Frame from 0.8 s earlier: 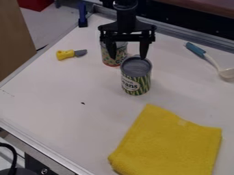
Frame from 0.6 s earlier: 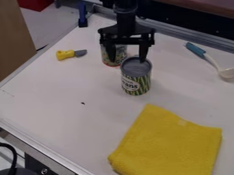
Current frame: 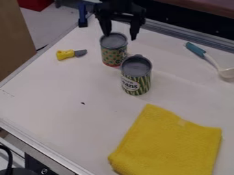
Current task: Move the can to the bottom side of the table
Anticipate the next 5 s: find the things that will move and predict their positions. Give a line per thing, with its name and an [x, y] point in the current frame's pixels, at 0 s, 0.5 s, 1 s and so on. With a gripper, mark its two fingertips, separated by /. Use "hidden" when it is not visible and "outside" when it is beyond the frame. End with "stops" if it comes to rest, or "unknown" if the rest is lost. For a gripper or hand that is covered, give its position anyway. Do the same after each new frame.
peas and carrots can: [114, 49] [114, 49] [114, 49] [112, 50] [104, 56] [93, 70] [85, 86] [78, 105] [73, 121] [72, 124] [72, 124]
black robot gripper: [107, 36]/[133, 40] [109, 25]/[131, 32] [112, 22]/[131, 30] [111, 33]/[129, 41] [100, 45]/[119, 53] [88, 57]/[109, 65] [79, 73]/[102, 79] [73, 91]/[97, 99] [70, 104]/[94, 115] [82, 93]/[107, 104] [103, 71]/[129, 81]

